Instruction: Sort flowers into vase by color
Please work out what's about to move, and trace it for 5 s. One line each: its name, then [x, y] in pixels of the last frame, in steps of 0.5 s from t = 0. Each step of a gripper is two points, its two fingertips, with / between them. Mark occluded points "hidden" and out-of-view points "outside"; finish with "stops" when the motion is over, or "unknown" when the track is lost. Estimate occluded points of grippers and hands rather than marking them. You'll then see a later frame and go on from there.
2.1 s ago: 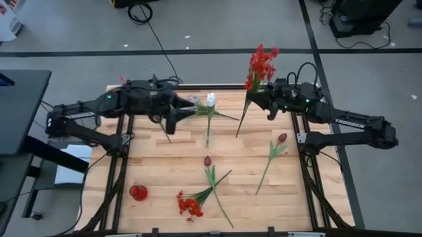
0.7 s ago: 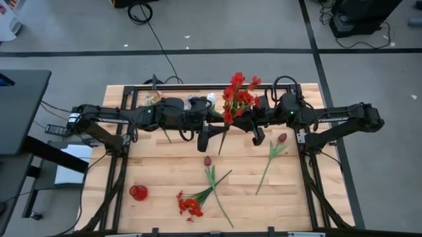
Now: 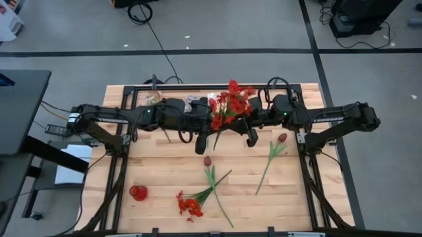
red flower bunch: [228, 111] [224, 104] [216, 107] [208, 109] [207, 111] [201, 109] [196, 108] stops
orange-red flower bunch: [198, 198] [198, 198] [198, 198] [198, 198] [198, 198] [198, 198] [198, 198] [198, 198] [198, 198] [198, 198] [195, 190]
robot's left gripper: [226, 127]/[226, 128] [220, 116]/[220, 117] [213, 116]/[214, 116] [210, 114]/[210, 115] [208, 113]/[210, 118] [192, 108]/[195, 115] [185, 116]/[188, 124] [164, 125]/[170, 131] [162, 139]/[168, 144] stops
robot's right gripper: [220, 122]/[219, 118] [233, 111]/[233, 104] [239, 116]/[240, 110] [237, 112]/[239, 106] [237, 114]/[239, 108] [236, 125]/[238, 120] [230, 143]/[232, 139] [222, 165]/[223, 159] [207, 183]/[206, 175] [205, 199]/[202, 188] [206, 194]/[206, 192]

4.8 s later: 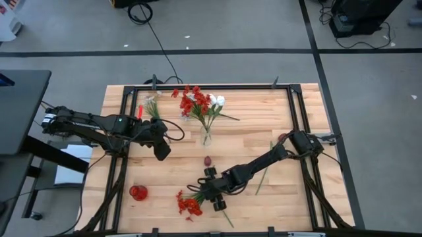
orange-red flower bunch: [198, 198] [190, 177] [195, 136] [193, 136] [203, 132] [214, 124] [202, 121] [198, 117] [201, 115] [202, 111] [196, 111]
dark red tulip: [214, 186] [212, 187] [235, 166] stops
robot's left gripper: [164, 139]/[169, 146] [164, 137]/[169, 144] [162, 136]/[168, 143] [172, 147]/[175, 154] [165, 151]/[167, 159] [169, 147]/[171, 157] [194, 138]/[195, 148] [204, 128]/[204, 134] [205, 130]/[205, 131] [211, 118]/[211, 119] [203, 121]/[204, 121]
robot's right gripper: [207, 199]/[205, 191] [198, 182]/[199, 181] [205, 141]/[206, 141] [201, 142]/[201, 142] [217, 134]/[217, 133] [213, 131]/[213, 130] [203, 129]/[203, 129] [200, 126]/[200, 125] [196, 124]/[196, 119] [231, 98]/[234, 90] [259, 89]/[263, 80]

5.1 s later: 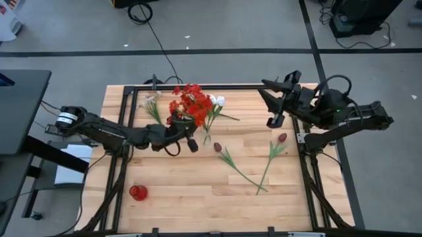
orange-red flower bunch: [194, 111] [200, 112] [205, 123] [207, 125] stops
pale lavender flower bunch: [204, 109] [204, 109] [204, 109] [204, 109] [204, 109] [204, 109] [204, 109] [204, 109] [205, 107] [207, 87] [209, 47]
robot's left gripper: [204, 119]/[204, 120] [206, 120]/[208, 123] [197, 125]/[201, 132] [181, 129]/[185, 135] [173, 135]/[177, 139] [168, 141]/[172, 145] [168, 141]/[172, 145] [166, 142]/[171, 145] [166, 142]/[171, 145] [167, 139]/[171, 142] [163, 115]/[166, 118]
robot's right gripper: [258, 88]/[262, 80] [252, 91]/[256, 83] [261, 81]/[266, 74] [255, 86]/[259, 81] [240, 103]/[243, 98] [235, 112]/[237, 109] [233, 117]/[235, 114] [224, 116]/[226, 111] [226, 117]/[227, 116] [225, 106]/[226, 106] [228, 76]/[228, 75]

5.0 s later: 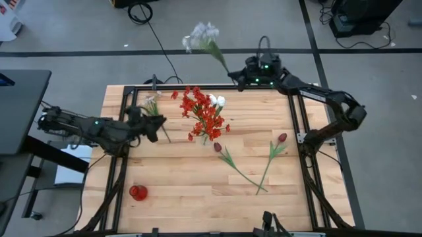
pale lavender flower bunch: [209, 47] [210, 42] [208, 47] [202, 60] [197, 72] [193, 77] [160, 80] [132, 94] [138, 117] [131, 145] [125, 167]
robot's left gripper: [163, 115]/[166, 118] [158, 94]/[161, 101] [170, 91]/[173, 102] [188, 83]/[190, 98] [209, 88]/[208, 103] [211, 88]/[211, 93] [188, 94]/[188, 95] [146, 109]/[146, 110] [161, 135]/[160, 136] [137, 169]/[136, 169] [132, 184]/[131, 185]
robot's right gripper: [228, 76]/[228, 75] [226, 72]/[226, 72] [218, 98]/[218, 98] [218, 108]/[218, 108] [217, 108]/[217, 107] [215, 111]/[215, 111] [217, 104]/[218, 99] [220, 96]/[222, 92] [219, 100]/[221, 96] [220, 100]/[222, 96] [221, 102]/[223, 99]

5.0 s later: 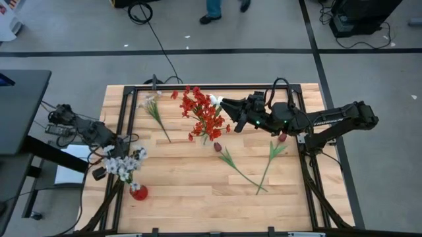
pale lavender flower bunch: [125, 167] [123, 167] [117, 157] [127, 140] [134, 124] [137, 123] [151, 135] [161, 139] stops
red glass vase: [138, 192] [142, 182] [152, 174] [164, 169] [170, 170] stops
robot's left gripper: [132, 184]/[131, 185] [131, 183]/[130, 183] [132, 168]/[132, 169] [137, 160]/[137, 161] [149, 135]/[149, 136] [144, 130]/[145, 131] [143, 134]/[148, 137] [153, 143]/[156, 148] [169, 160]/[173, 169] [174, 160]/[181, 168] [172, 162]/[177, 169]
robot's right gripper: [221, 102]/[223, 99] [223, 107]/[225, 104] [224, 107]/[226, 104] [224, 105]/[227, 102] [225, 104]/[228, 103] [223, 106]/[226, 104] [220, 106]/[223, 104] [219, 108]/[222, 106] [236, 98]/[239, 96] [250, 91]/[255, 87] [252, 95]/[257, 90]

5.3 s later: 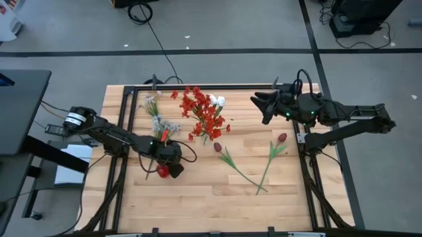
red glass vase: [167, 169] [158, 178] [151, 187] [157, 184] [159, 184] [159, 184] [158, 188] stops
robot's left gripper: [173, 162]/[177, 166] [172, 161]/[175, 167] [158, 181]/[158, 189] [161, 178]/[162, 186] [165, 175]/[167, 182] [163, 176]/[165, 189] [158, 179]/[159, 195] [146, 149]/[150, 161] [153, 138]/[162, 145] [154, 138]/[166, 141] [150, 144]/[160, 148]
robot's right gripper: [251, 98]/[255, 94] [248, 115]/[250, 111] [237, 141]/[239, 135] [235, 149]/[239, 143] [237, 160]/[239, 153] [239, 163]/[242, 155] [246, 151]/[249, 145] [254, 128]/[258, 126] [233, 100]/[237, 96] [267, 60]/[270, 57] [263, 61]/[266, 59]

